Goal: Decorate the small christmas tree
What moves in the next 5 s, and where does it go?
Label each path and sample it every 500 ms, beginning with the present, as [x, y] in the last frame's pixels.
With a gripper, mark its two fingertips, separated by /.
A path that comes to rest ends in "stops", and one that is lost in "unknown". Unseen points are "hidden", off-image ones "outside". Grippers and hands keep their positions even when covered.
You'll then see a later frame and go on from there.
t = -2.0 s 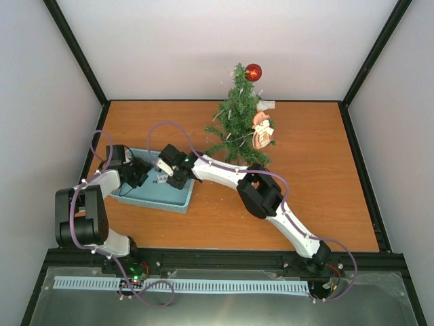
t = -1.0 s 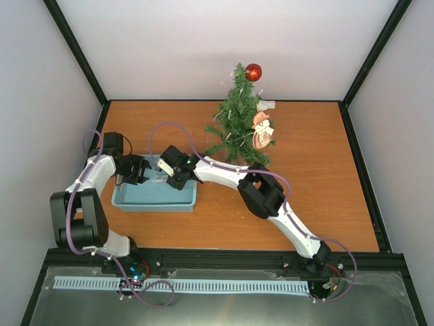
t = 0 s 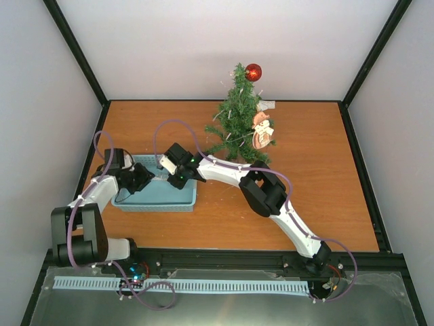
silver lettering ornament: [162, 178] [163, 178] [163, 178] [163, 178] [163, 177] [163, 176] [163, 175] [163, 174] [163, 173] [159, 167] [157, 154]
robot's left gripper: [150, 179]/[154, 175] [147, 185]/[153, 179] [147, 178]/[153, 173] [155, 179]/[160, 173] [150, 181]/[155, 173] [153, 176]/[157, 168] [154, 173]/[157, 165] [158, 171]/[160, 166] [158, 171]/[158, 171] [151, 165]/[151, 165] [149, 147]/[149, 147]
robot's right gripper: [172, 181]/[172, 181] [171, 181]/[171, 181] [171, 182]/[171, 181] [170, 182]/[170, 182] [170, 182]/[170, 182] [169, 182]/[169, 182] [169, 182]/[169, 182] [169, 182]/[169, 182] [169, 183]/[170, 180] [170, 175]/[175, 168] [178, 166]/[184, 153]

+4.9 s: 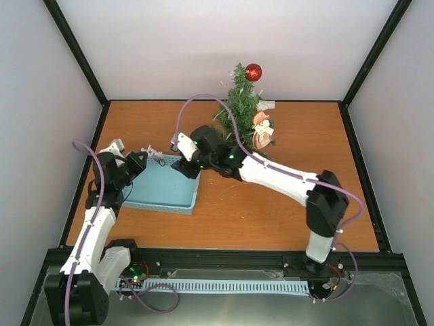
silver lettering ornament: [154, 156] [173, 149] [191, 169] [197, 180] [199, 184] [200, 185] [205, 180] [216, 165] [205, 167] [205, 167] [202, 160]
robot's left gripper: [146, 153]/[146, 153] [163, 145]/[163, 145] [182, 162]/[182, 162] [189, 171]/[189, 171] [192, 175]/[192, 175] [193, 176]/[193, 176] [195, 167]/[194, 170] [184, 140]/[189, 151] [190, 151]/[191, 161] [195, 158]/[194, 165] [194, 160]/[194, 161]
robot's right gripper: [172, 167]/[179, 155] [201, 177]/[204, 155] [211, 178]/[209, 163] [212, 179]/[210, 169] [209, 179]/[206, 171] [205, 178]/[203, 173] [202, 173]/[202, 172] [215, 155]/[215, 154] [214, 173]/[214, 172] [212, 174]/[212, 174] [217, 176]/[220, 166]

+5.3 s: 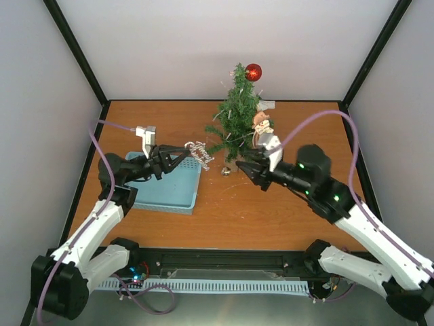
silver lettering ornament: [199, 154] [197, 145] [195, 141] [197, 141] [213, 140] [227, 140] stops
robot's left gripper: [189, 150]/[189, 150] [186, 138]/[186, 138] [184, 137]/[184, 137] [185, 139]/[182, 141] [188, 140]/[191, 146] [183, 148]/[196, 159] [184, 152]/[197, 163] [193, 156]/[203, 161] [203, 138]/[209, 141] [209, 133]/[213, 135] [214, 136]/[216, 137]
robot's right gripper: [237, 162]/[244, 152] [226, 142]/[231, 137] [212, 142]/[215, 136] [207, 140]/[207, 140] [232, 131]/[232, 130] [232, 137]/[232, 136] [233, 134]/[234, 134] [235, 134]/[236, 133] stops

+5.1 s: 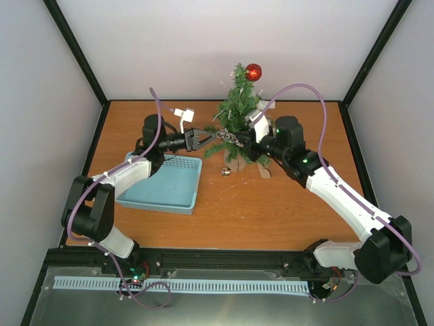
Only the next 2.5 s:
robot's left gripper: [214, 135]/[216, 136] [219, 136]/[220, 137] [219, 135]/[220, 136] [218, 133]/[221, 135] [199, 115]/[213, 122] [159, 129]/[181, 137]
robot's right gripper: [237, 136]/[239, 134] [236, 136]/[241, 132] [238, 134]/[244, 129] [239, 132]/[248, 123] [251, 141]/[275, 126] [292, 152]/[321, 151]

